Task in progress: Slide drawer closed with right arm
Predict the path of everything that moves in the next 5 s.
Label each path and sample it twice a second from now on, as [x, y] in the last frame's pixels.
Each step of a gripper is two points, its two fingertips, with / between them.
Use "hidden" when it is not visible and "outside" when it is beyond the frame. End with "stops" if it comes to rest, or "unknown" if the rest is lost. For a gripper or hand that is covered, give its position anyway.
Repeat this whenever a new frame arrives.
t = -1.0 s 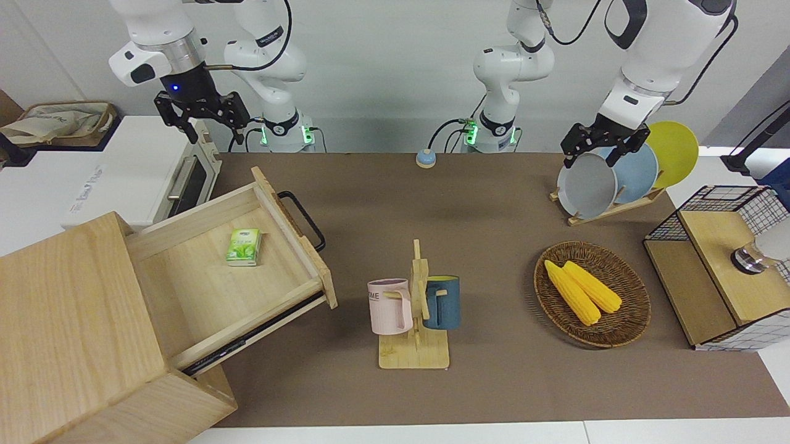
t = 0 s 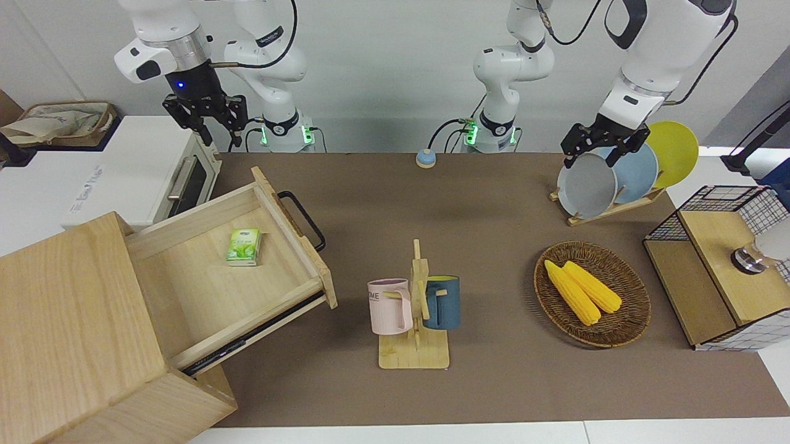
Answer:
wooden drawer with black handle: [225, 270] [225, 270] [225, 270] [225, 270] [225, 270] [225, 270] [223, 271] [214, 275] [189, 288] [163, 301] [137, 314]
small green packet: [244, 247] [244, 247] [244, 247] [244, 247] [244, 247] [244, 247] [243, 247] [234, 251] [207, 264] hidden hidden
robot's right gripper: [211, 143]/[240, 144] [230, 145]/[230, 145] [244, 144]/[244, 144] [269, 157]/[269, 157] [290, 177]/[290, 178] [313, 196]/[314, 196] [319, 217]/[319, 217] [306, 221]/[306, 222] [276, 227]/[277, 227] [246, 233]/[246, 233] [212, 243]/[212, 243]

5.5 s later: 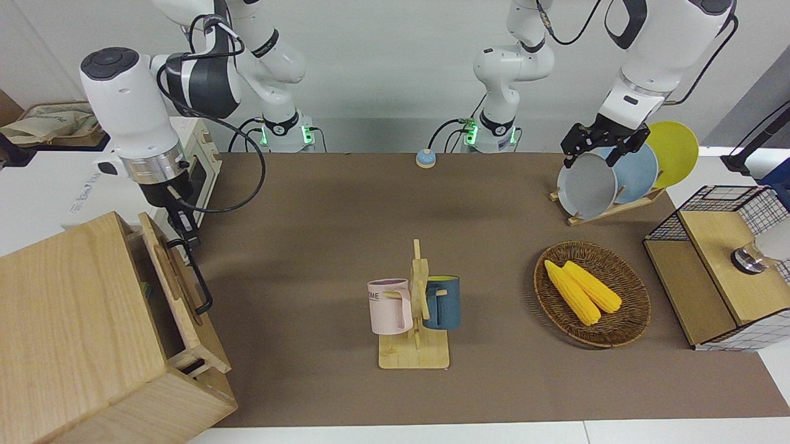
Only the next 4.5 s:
wooden drawer with black handle: [112, 327] [98, 334] stops
robot's right gripper: [196, 245]/[196, 245] [175, 251]/[175, 251] [168, 252]/[168, 252] [159, 253]/[159, 254] [182, 232]/[184, 233] [174, 188]/[207, 199] [170, 167]/[217, 170] [186, 155]/[231, 154] stops

